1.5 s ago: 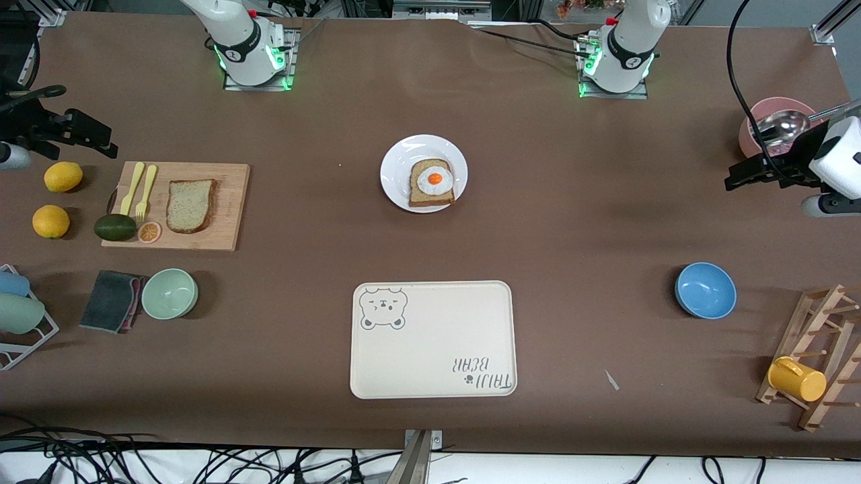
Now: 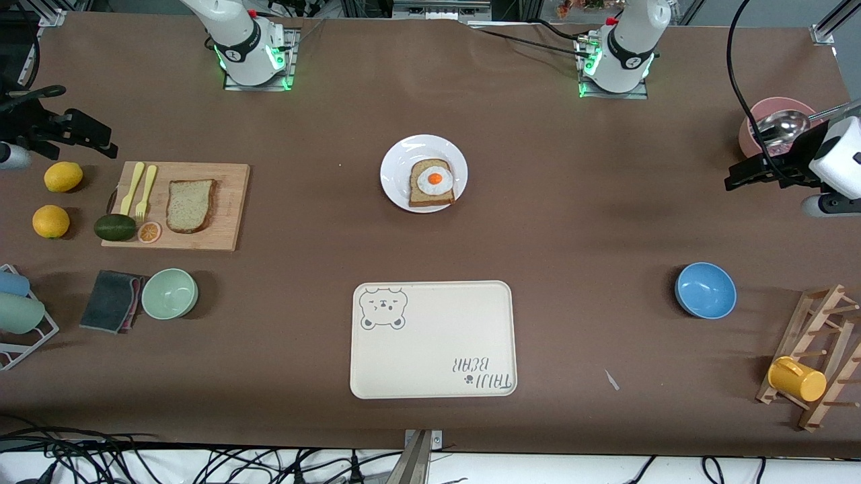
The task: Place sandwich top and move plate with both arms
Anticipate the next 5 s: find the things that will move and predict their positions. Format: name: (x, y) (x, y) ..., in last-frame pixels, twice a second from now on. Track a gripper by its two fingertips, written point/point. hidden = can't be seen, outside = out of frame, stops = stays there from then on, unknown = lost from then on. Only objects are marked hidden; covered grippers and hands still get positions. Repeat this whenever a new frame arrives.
robot's right gripper: (59, 154)/(113, 153) (59, 154)/(113, 153) (59, 154)/(113, 153) (60, 155)/(113, 154) (62, 160)/(114, 160) (83, 177)/(132, 177) (86, 195)/(136, 197) (111, 204)/(156, 214) (161, 205)/(192, 219) (188, 213)/(209, 224) (187, 218)/(205, 227)

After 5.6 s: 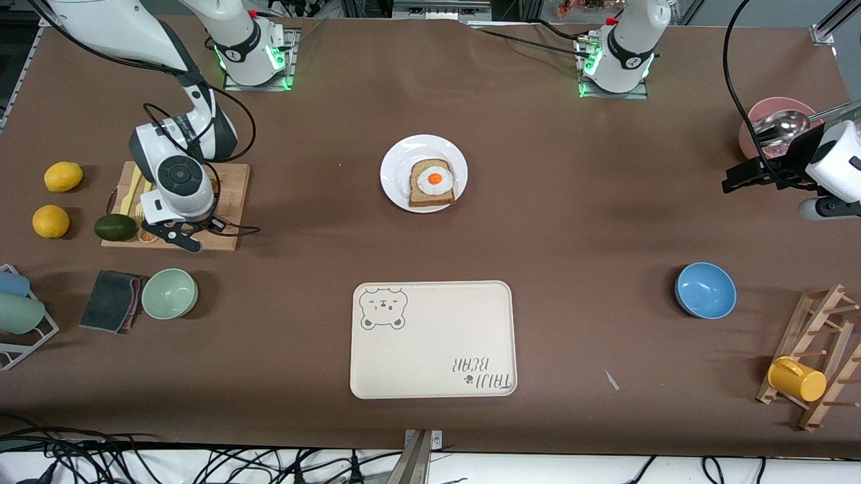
plain bread slice: (190, 206) (190, 206) (193, 205) (230, 200) hidden (414, 168) (416, 171) stops
robot's left gripper: (725, 187)/(775, 184) (725, 187)/(775, 184) (725, 187)/(774, 184) (724, 187)/(773, 184) (719, 187)/(769, 184) (718, 187)/(767, 184) (714, 188)/(763, 184) (710, 188)/(759, 183) (708, 188)/(757, 184) (705, 188)/(754, 184) (694, 190)/(741, 186)
robot's right gripper: (195, 222)/(202, 226) (196, 225)/(198, 225) (194, 214)/(196, 215) (254, 189)/(256, 190) (340, 169)/(342, 170) (402, 168)/(404, 169) (423, 179)/(424, 180) (431, 181)/(432, 182) (434, 183)/(438, 185) (426, 185)/(453, 197) (368, 199)/(408, 213)

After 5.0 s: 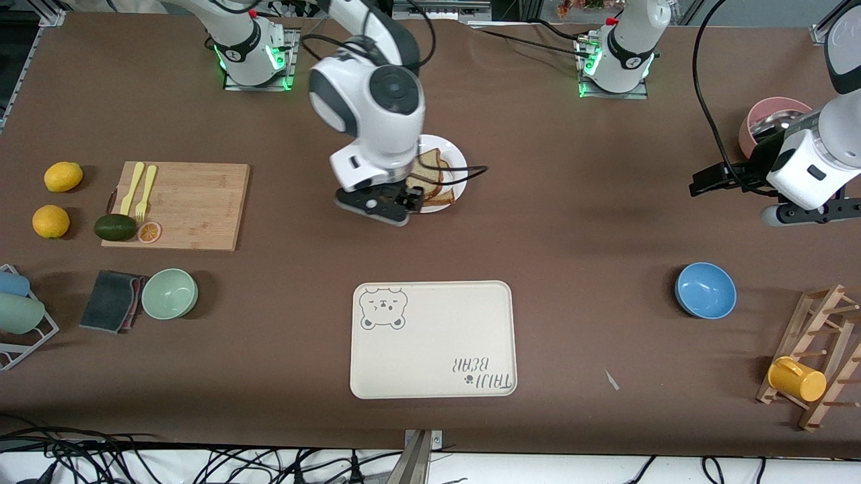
robot's left gripper: (693, 190)/(740, 186) (669, 189)/(709, 188) (657, 201)/(686, 202) (643, 201)/(659, 207) (630, 202)/(637, 213) (627, 207)/(629, 219) (623, 216)/(623, 228) (591, 240)/(593, 248) (560, 238)/(566, 245) (523, 213)/(534, 221) (506, 191)/(516, 199)
robot's right gripper: (362, 200)/(402, 214) (283, 226)/(328, 234) (188, 238)/(237, 239) (108, 220)/(156, 214) (63, 198)/(114, 191) (24, 169)/(76, 168) (26, 162)/(81, 164) (46, 170)/(99, 171) (68, 170)/(121, 171) stops

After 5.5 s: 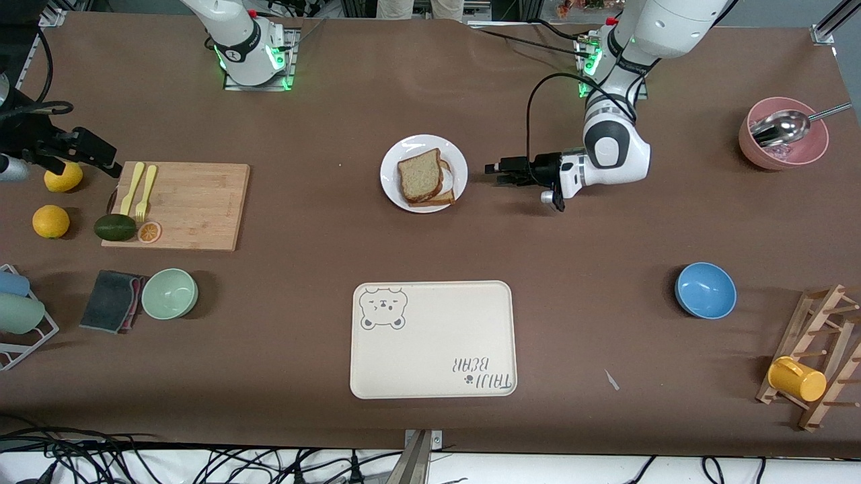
plain bread slice: (420, 175) (420, 175) (420, 175) (420, 175) (420, 175) (419, 175) (418, 176) (416, 181) (416, 203) (426, 250) (441, 303)
white round plate: (424, 173) (424, 173) (424, 173) (424, 173) (424, 173) (424, 174) (423, 174) (422, 178) (421, 199) (429, 246) (445, 295)
bread slice with fried egg: (432, 183) (432, 183) (432, 183) (432, 183) (432, 183) (432, 183) (431, 184) (430, 188) (430, 209) (441, 255) (457, 304)
robot's left gripper: (485, 170)/(496, 180) (467, 165)/(479, 175) (457, 162)/(468, 171) (453, 165)/(463, 172) (450, 168)/(458, 173) (450, 170)/(455, 173) (452, 172)/(454, 173) (452, 173)/(452, 173) (450, 194)/(451, 195) (460, 240)/(460, 240) (476, 283)/(476, 283)

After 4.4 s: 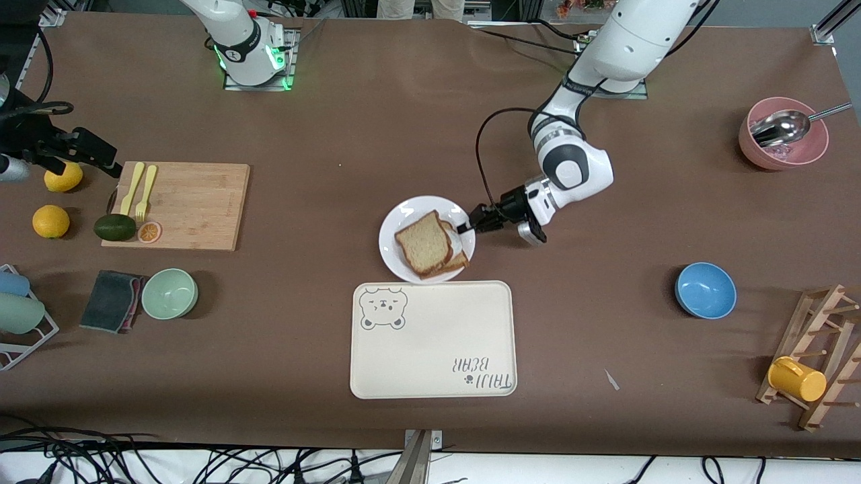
plain bread slice: (424, 243) (439, 296) (443, 326) (445, 344) (448, 353) stops
white round plate: (426, 239) (443, 288) (446, 318) (449, 336) (452, 346) stops
bread slice with fried egg: (439, 249) (455, 298) (459, 326) (462, 343) (464, 353) stops
robot's left gripper: (458, 233)/(459, 233) (472, 278)/(473, 278) (477, 303)/(478, 303) (477, 318)/(477, 318) (481, 330)/(482, 329) (479, 332)/(485, 329) (481, 334)/(496, 328) (487, 330)/(507, 327) (512, 306)/(537, 306) (569, 285)/(598, 287) (614, 260)/(647, 267)

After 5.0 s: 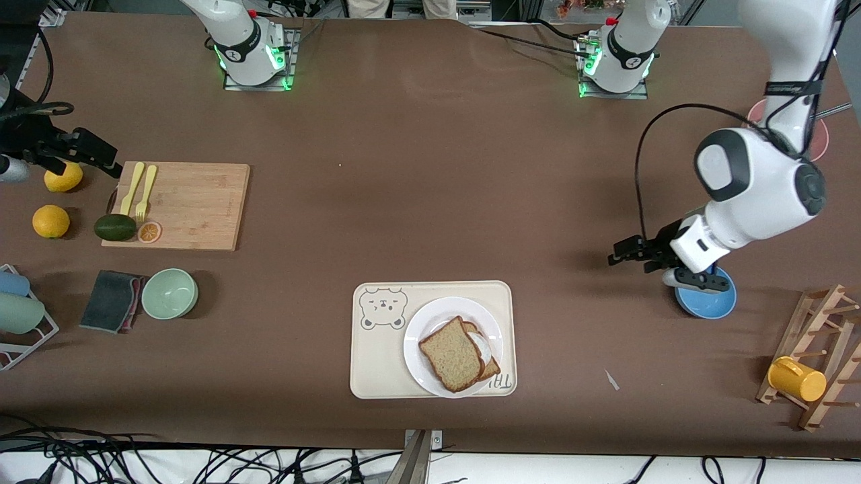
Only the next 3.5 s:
robot's left gripper: (610, 261)/(643, 268) (669, 224)/(713, 231) (708, 193)/(757, 198) (722, 187)/(774, 190) (723, 190)/(775, 194) (731, 192)/(785, 194) stops

